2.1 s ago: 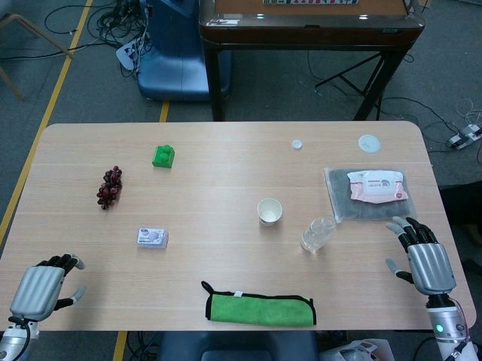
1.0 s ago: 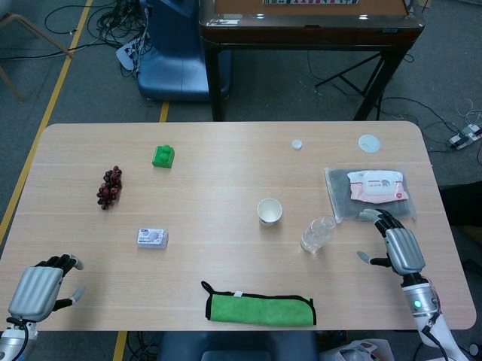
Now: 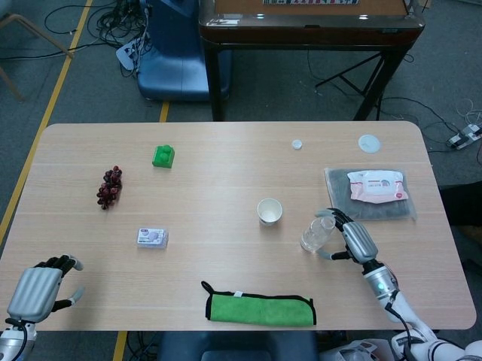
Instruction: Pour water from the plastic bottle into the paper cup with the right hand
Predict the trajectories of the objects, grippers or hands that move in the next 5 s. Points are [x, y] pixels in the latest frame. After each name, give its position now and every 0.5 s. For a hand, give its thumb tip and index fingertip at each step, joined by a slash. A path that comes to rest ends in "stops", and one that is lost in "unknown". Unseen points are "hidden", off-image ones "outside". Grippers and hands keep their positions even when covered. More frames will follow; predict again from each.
clear plastic bottle: [318, 234] [312, 235] [308, 238] [307, 236] [311, 226] [315, 208] [316, 195] [314, 187] [315, 183] [318, 182] [319, 180]
left hand: [84, 287]/[81, 269] [83, 287]/[81, 269] [82, 287]/[80, 269] [82, 287]/[80, 269] [81, 287]/[79, 269] [80, 285]/[78, 267] [78, 284]/[75, 266] [76, 283]/[72, 265] stops
right hand: [317, 250]/[315, 215] [308, 252]/[304, 216] [303, 253]/[297, 221] [299, 249]/[298, 223] [301, 238]/[303, 214] [306, 221]/[306, 197] [312, 208]/[308, 182] [315, 199]/[305, 178] [314, 196]/[303, 176] stops

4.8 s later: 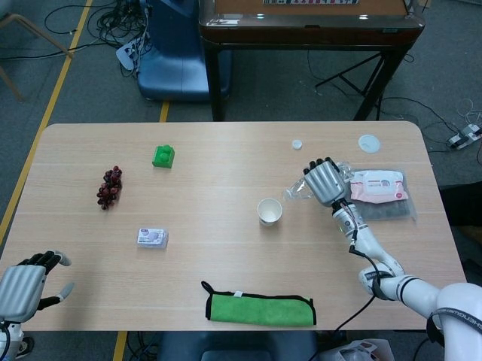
clear plastic bottle: [319, 180] [319, 180] [314, 180] [313, 181] [313, 182] [310, 185] [304, 190] [299, 198] [302, 207] [306, 214] [307, 219]
right hand: [315, 195]/[304, 176] [313, 194]/[302, 177] [310, 196]/[296, 179] [308, 197]/[295, 180] [307, 197]/[294, 180] [307, 199]/[293, 181] [303, 205]/[289, 184] [298, 211]/[290, 186] [294, 219]/[294, 192] [296, 226]/[299, 199] [298, 232]/[300, 205]

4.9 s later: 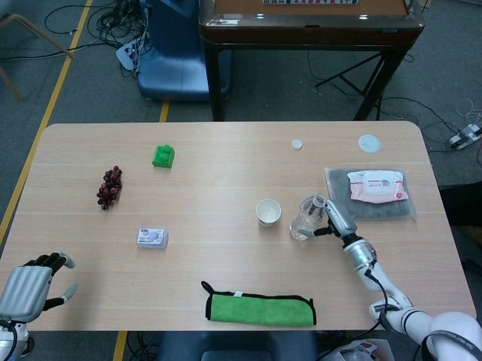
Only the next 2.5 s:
right hand: [299, 231]/[300, 205] [296, 235]/[297, 209] [298, 237]/[294, 210] [302, 240]/[296, 205] [324, 242]/[316, 201] [357, 251]/[352, 208]

